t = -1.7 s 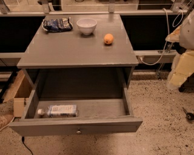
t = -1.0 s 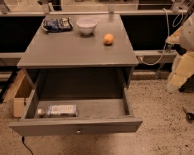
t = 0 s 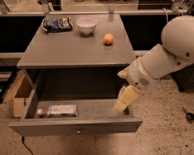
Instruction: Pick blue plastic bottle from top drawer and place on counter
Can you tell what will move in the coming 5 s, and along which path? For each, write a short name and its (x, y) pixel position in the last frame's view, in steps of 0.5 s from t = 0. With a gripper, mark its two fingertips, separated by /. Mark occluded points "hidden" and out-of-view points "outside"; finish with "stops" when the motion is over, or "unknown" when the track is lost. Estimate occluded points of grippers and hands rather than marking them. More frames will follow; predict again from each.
clear plastic bottle with blue label: (59, 111) (59, 111) (59, 111) (59, 111) (59, 111) (59, 111) (59, 111) (59, 111) (59, 111) (57, 110) (54, 109)
robot gripper with yellow fingers: (115, 112)/(118, 74) (105, 115)/(109, 76) (94, 115)/(99, 76) (79, 111)/(86, 75) (54, 106)/(62, 75) (54, 107)/(63, 77) (56, 109)/(64, 81) (58, 112)/(65, 86) (60, 115)/(66, 93) (60, 114)/(66, 95) (61, 114)/(66, 97)

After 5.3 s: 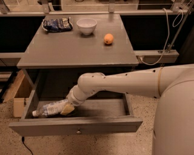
clear plastic bottle with blue label: (53, 109) (56, 108) (62, 104) (69, 99) (71, 96) (74, 90) (80, 76) (85, 65) (86, 59) (87, 53) (88, 49)
robot gripper with yellow fingers: (62, 114)/(65, 99) (63, 113)/(67, 99) (71, 110)/(74, 95) (79, 105)/(82, 91) (81, 103)/(83, 88) (83, 97)/(87, 82) (89, 84)/(93, 69) (94, 73)/(98, 58) (94, 67)/(99, 53) (95, 61)/(100, 49) (95, 56)/(100, 45)

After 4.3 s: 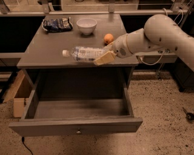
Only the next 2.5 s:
clear plastic bottle with blue label: (87, 54) (88, 50) (89, 46) (91, 44) (95, 45) (99, 43)
robot gripper with yellow fingers: (95, 63)/(100, 50) (95, 58)/(100, 46) (95, 53)/(100, 42) (96, 50)/(101, 40) (99, 51)/(104, 41) (102, 51)/(108, 41)

